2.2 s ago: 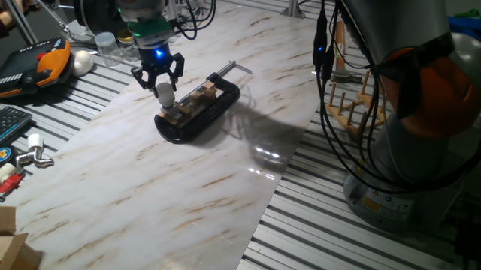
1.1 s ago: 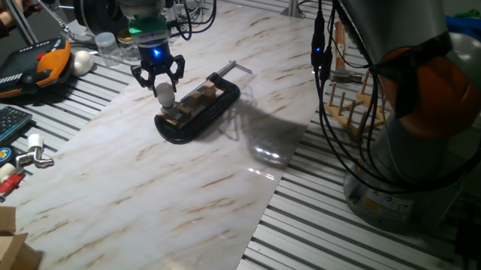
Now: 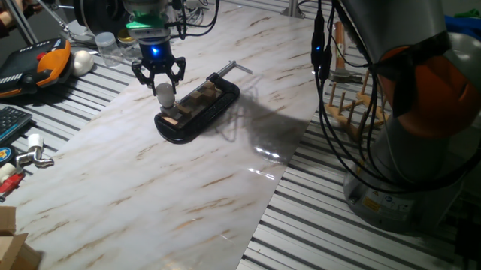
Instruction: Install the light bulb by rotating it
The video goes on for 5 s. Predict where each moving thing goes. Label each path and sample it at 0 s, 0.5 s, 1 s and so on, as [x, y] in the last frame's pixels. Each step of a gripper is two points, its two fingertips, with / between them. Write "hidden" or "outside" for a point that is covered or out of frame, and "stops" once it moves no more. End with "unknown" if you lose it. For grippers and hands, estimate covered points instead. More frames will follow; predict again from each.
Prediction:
gripper: [156, 93]/[172, 91] [156, 92]/[172, 91] [155, 92]/[173, 91] [150, 90]/[178, 88] [151, 83]/[177, 77] [154, 82]/[170, 77] [158, 81]/[162, 79] stops

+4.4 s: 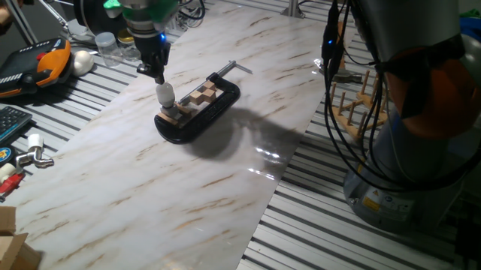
gripper: [159, 81]/[159, 81] [159, 81]/[159, 81] [160, 80]/[160, 80] [161, 80]/[161, 80] [161, 83]/[162, 77] [160, 85]/[163, 73] [161, 85]/[164, 73] [163, 85]/[165, 74] [162, 88]/[165, 77] [162, 90]/[165, 75] [162, 94]/[166, 78]

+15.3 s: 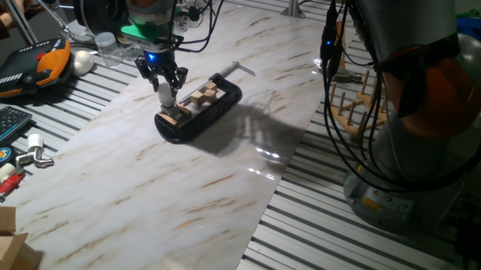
gripper: [158, 89]/[172, 94] [158, 89]/[172, 94] [156, 89]/[174, 94] [150, 85]/[180, 91] [150, 85]/[181, 84] [154, 85]/[178, 81] [153, 84]/[178, 77] [152, 86]/[178, 75] [155, 87]/[175, 76] stops

